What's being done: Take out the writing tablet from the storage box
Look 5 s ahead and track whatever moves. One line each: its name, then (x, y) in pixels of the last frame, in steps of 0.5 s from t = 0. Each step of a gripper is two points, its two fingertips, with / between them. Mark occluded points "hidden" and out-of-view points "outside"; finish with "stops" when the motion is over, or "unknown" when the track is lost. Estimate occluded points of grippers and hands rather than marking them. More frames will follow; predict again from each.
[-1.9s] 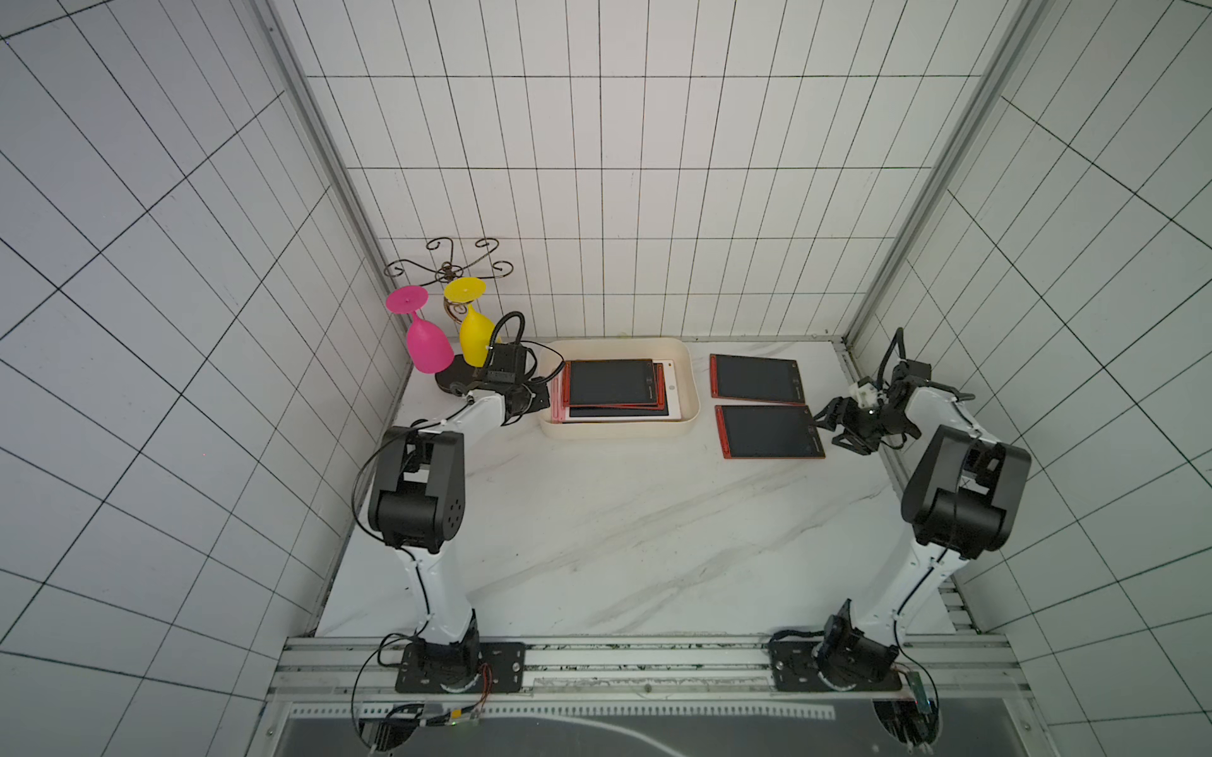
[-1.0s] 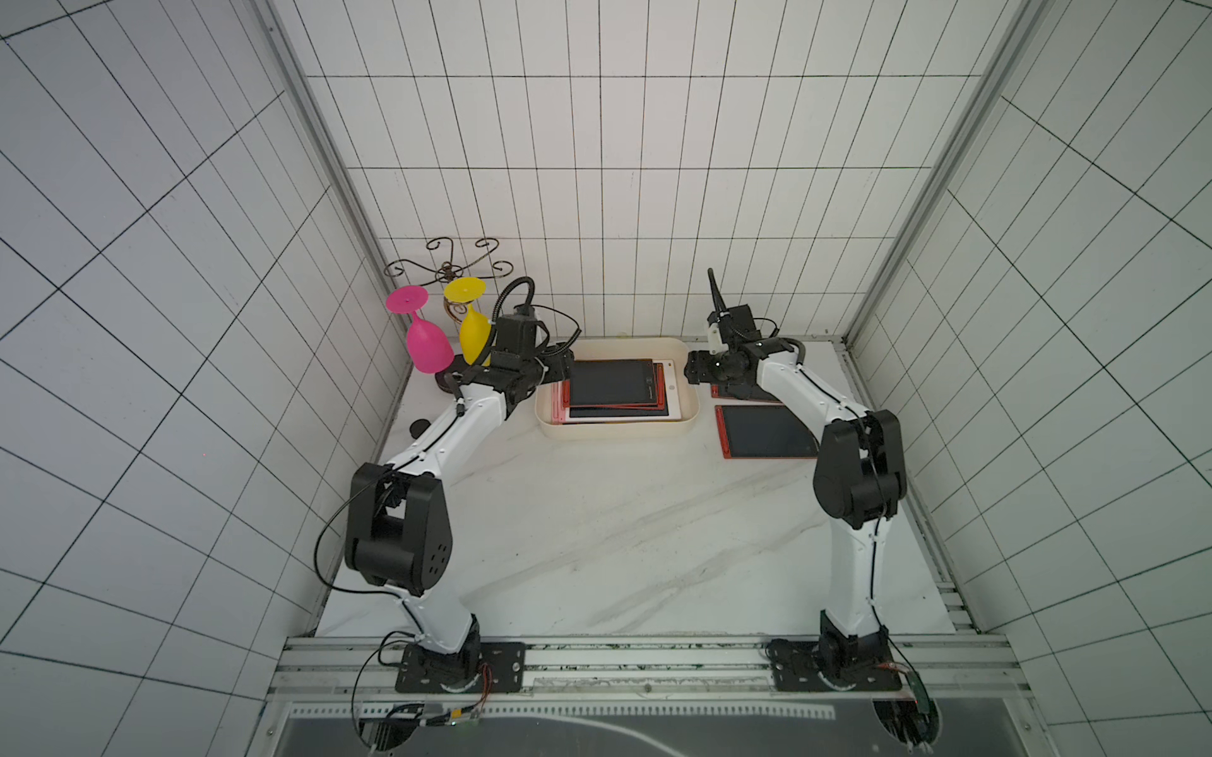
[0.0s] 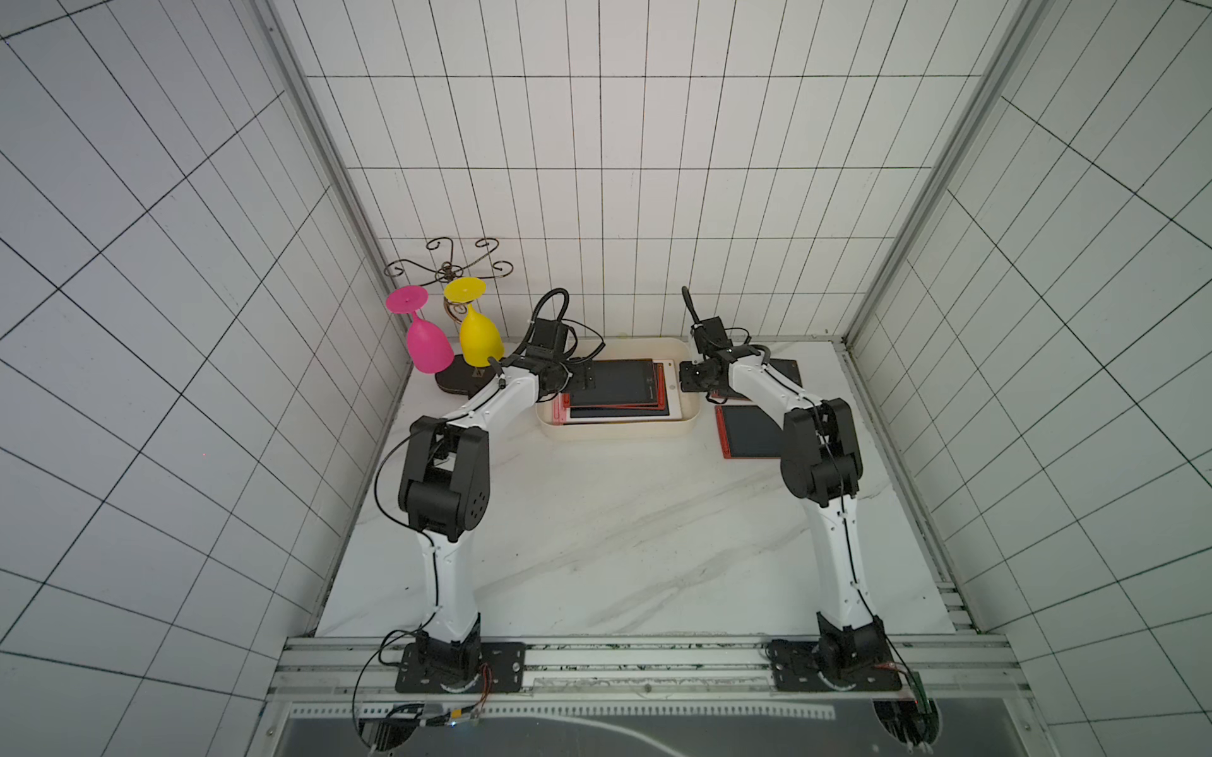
red writing tablet: (612, 382) (614, 382) (617, 382) (619, 382) (619, 382) (619, 382) (619, 382) (619, 382) (633, 380) stops
robot's left gripper: (558, 381)/(593, 375) (558, 387)/(591, 380) (565, 398)/(598, 392) (582, 388)/(614, 381) (585, 389)/(617, 381) (565, 394)/(597, 384) (574, 397)/(606, 389) (572, 398)/(605, 392) (594, 394)/(627, 388) stops

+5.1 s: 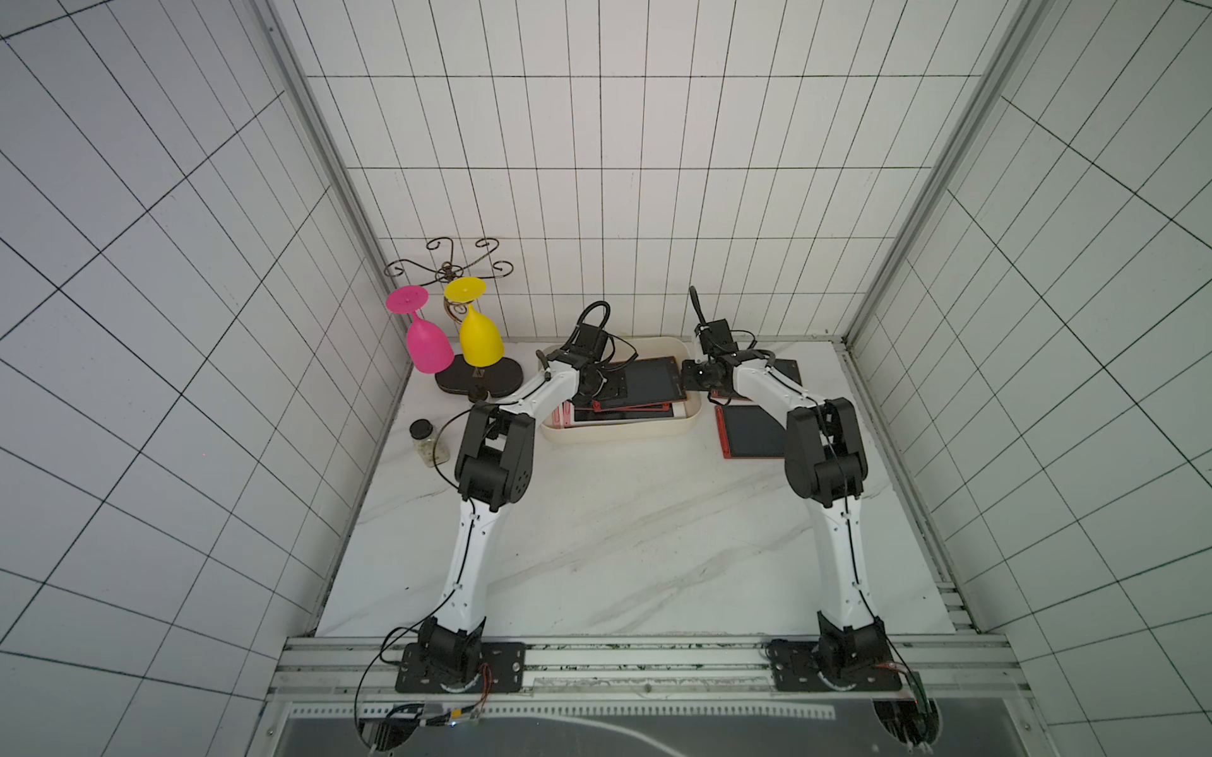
robot's left gripper: (594, 396)/(627, 391) (599, 398)/(631, 390) (599, 388)/(632, 380) (601, 385)/(635, 380) (590, 386)/(624, 383) (595, 397)/(628, 393) (599, 397)/(631, 388) (605, 381)/(637, 369) (611, 372)/(641, 359) (620, 362)/(647, 346) (638, 372)/(665, 360)

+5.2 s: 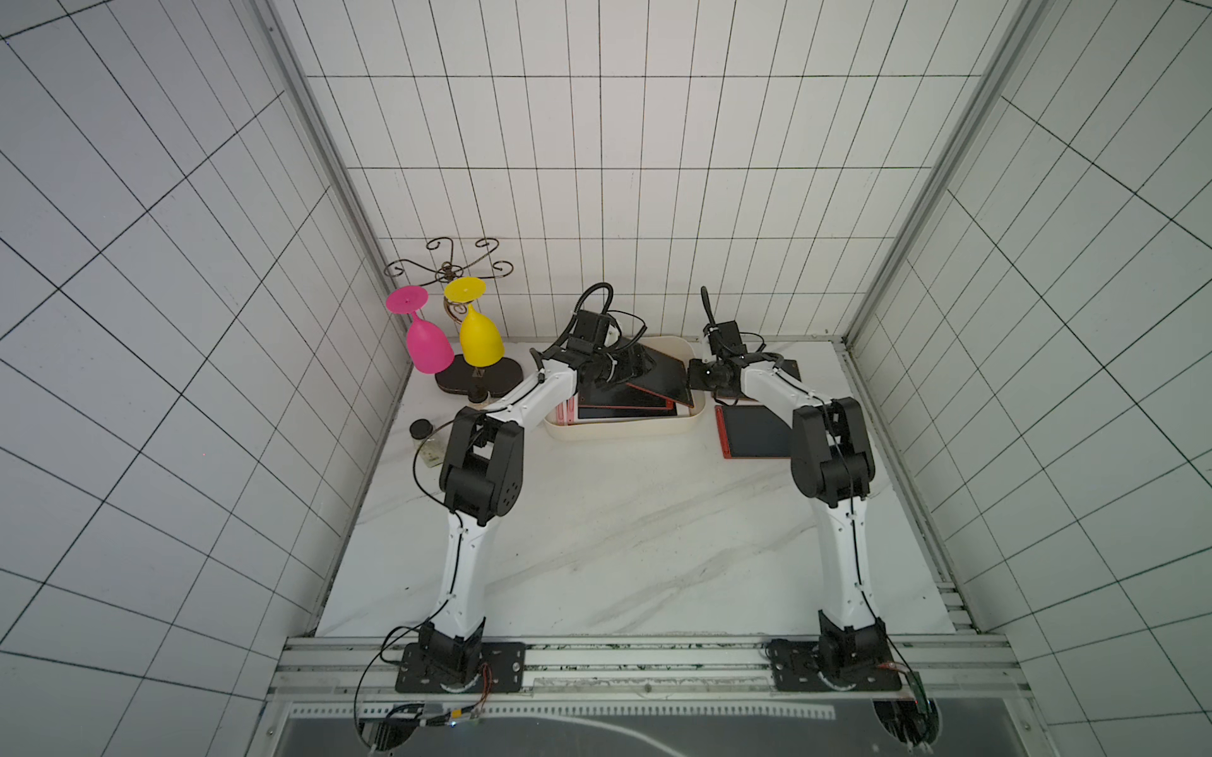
red writing tablet: (657, 373) (655, 372) (652, 370) (641, 349) (639, 343) (690, 421) (742, 484) (770, 496) (785, 488) stops
robot's left gripper: (629, 376)/(656, 365) (617, 371)/(629, 367) (624, 367)/(625, 366) (616, 344)/(617, 343) (608, 338)/(609, 337) (650, 414)/(650, 413) (703, 483)/(703, 482) (734, 493)/(735, 492) (745, 493)/(746, 492) (750, 498)/(750, 497) (738, 515)/(750, 500)
robot's right gripper: (691, 379)/(692, 379) (691, 379)/(692, 379) (691, 379)/(693, 379) (689, 379)/(693, 380) (703, 354)/(733, 361) (791, 308)/(827, 324) (781, 357)/(815, 373) stops

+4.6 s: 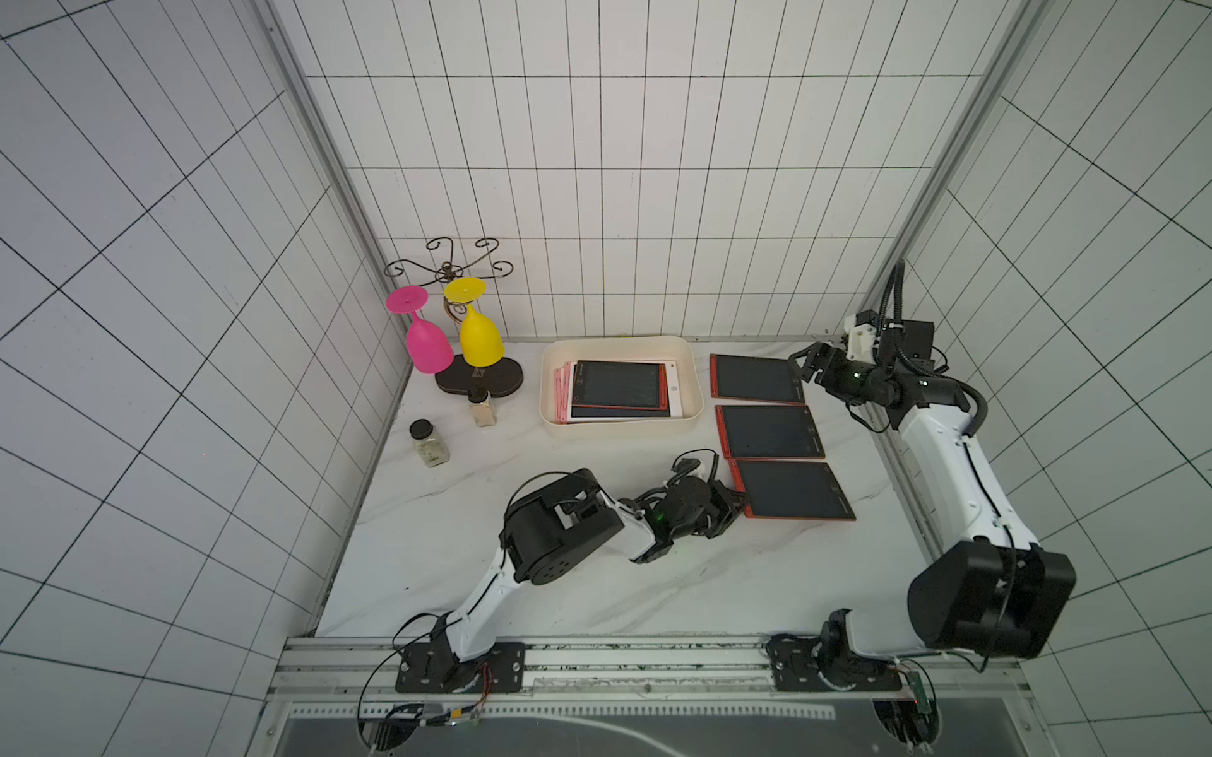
red writing tablet: (619, 384) (619, 384) (619, 384) (619, 384) (619, 384) (619, 384) (619, 384) (621, 384) (629, 383) (640, 383) (648, 380)
robot's left gripper: (748, 501)/(750, 498) (737, 515)/(751, 497) (716, 503)/(745, 484) (646, 418)/(687, 408) (556, 390)/(597, 384) (553, 389)/(591, 384) (555, 398)/(590, 393) (564, 397)/(597, 392) (581, 390)/(614, 386) (600, 393)/(633, 388) (607, 398)/(637, 385)
robot's right gripper: (791, 359)/(820, 376) (790, 360)/(819, 377) (791, 362)/(821, 378) (756, 378)/(789, 391) (702, 385)/(734, 390) (687, 370)/(707, 370) (692, 375)/(697, 375) stops

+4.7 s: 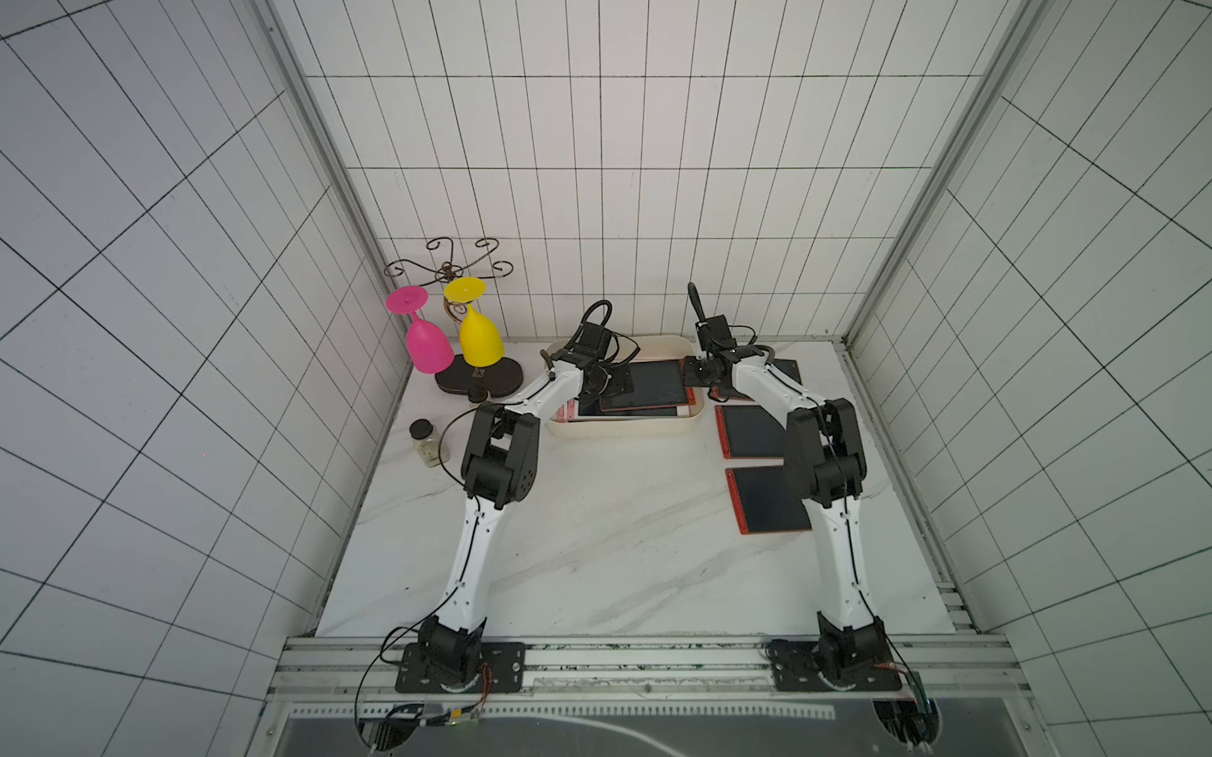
red writing tablet: (646, 384) (649, 378) (653, 371) (653, 368) (648, 371) (647, 369) (645, 364) (639, 340) (623, 330) (620, 346) (678, 456)
robot's left gripper: (603, 395)/(635, 387) (608, 393)/(637, 380) (625, 360)/(652, 345) (643, 363)/(666, 350) (619, 366)/(640, 355) (624, 362)/(628, 360) (624, 364)/(625, 363) (611, 334)/(612, 333) (591, 332)/(592, 331) (574, 343)/(574, 342) (629, 450)/(630, 449)
robot's right gripper: (692, 375)/(693, 375) (695, 374)/(696, 374) (695, 374)/(696, 374) (686, 375)/(687, 375) (686, 376)/(687, 376) (687, 375)/(688, 375) (687, 376)/(688, 376) (690, 376)/(691, 376) (690, 370)/(703, 372) (709, 334)/(747, 341) (765, 327)/(805, 342)

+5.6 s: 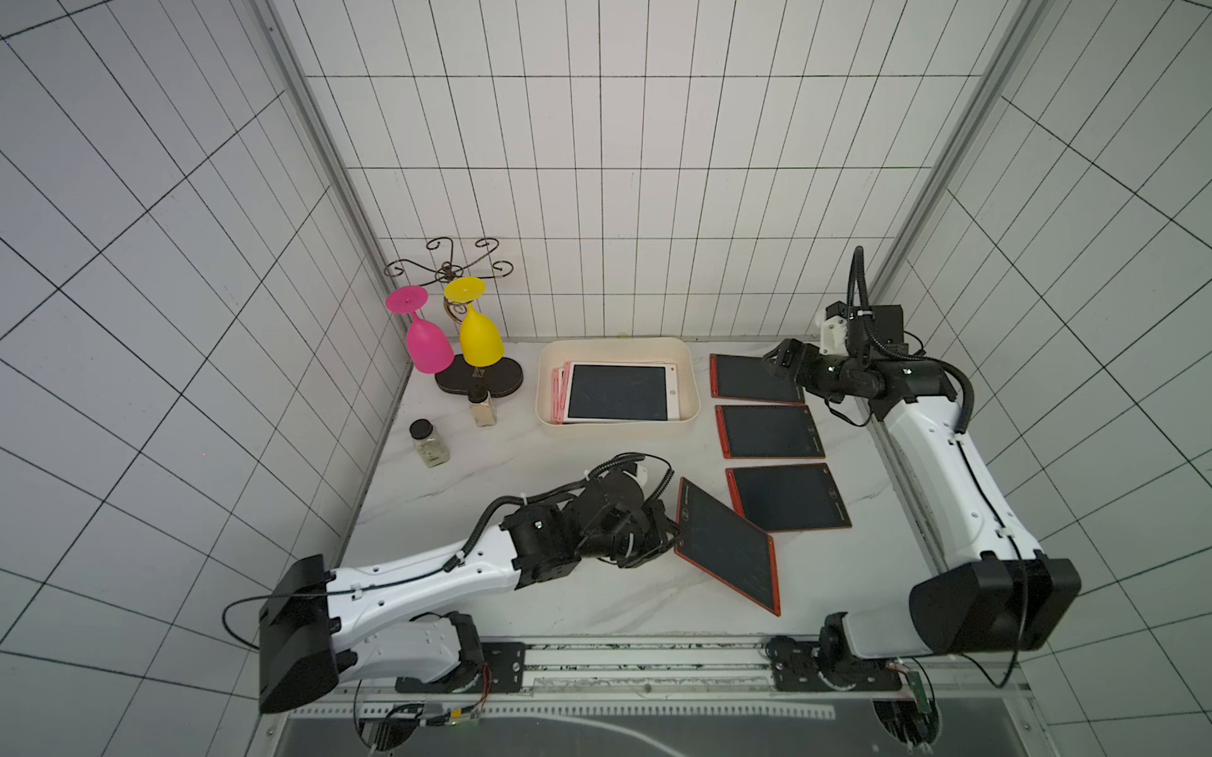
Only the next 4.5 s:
red writing tablet: (727, 545) (729, 540) (741, 547) (747, 545) (754, 537) (772, 546) (783, 551) (796, 559) (808, 568) (803, 571)
robot's left gripper: (683, 532)/(684, 531) (688, 533)/(689, 532) (701, 541)/(702, 540) (702, 537)/(704, 536) (713, 535)/(714, 534) (732, 547)/(733, 547) (738, 552)/(739, 552) (754, 564)/(756, 563) (753, 575)/(758, 573) (742, 584)/(749, 581)

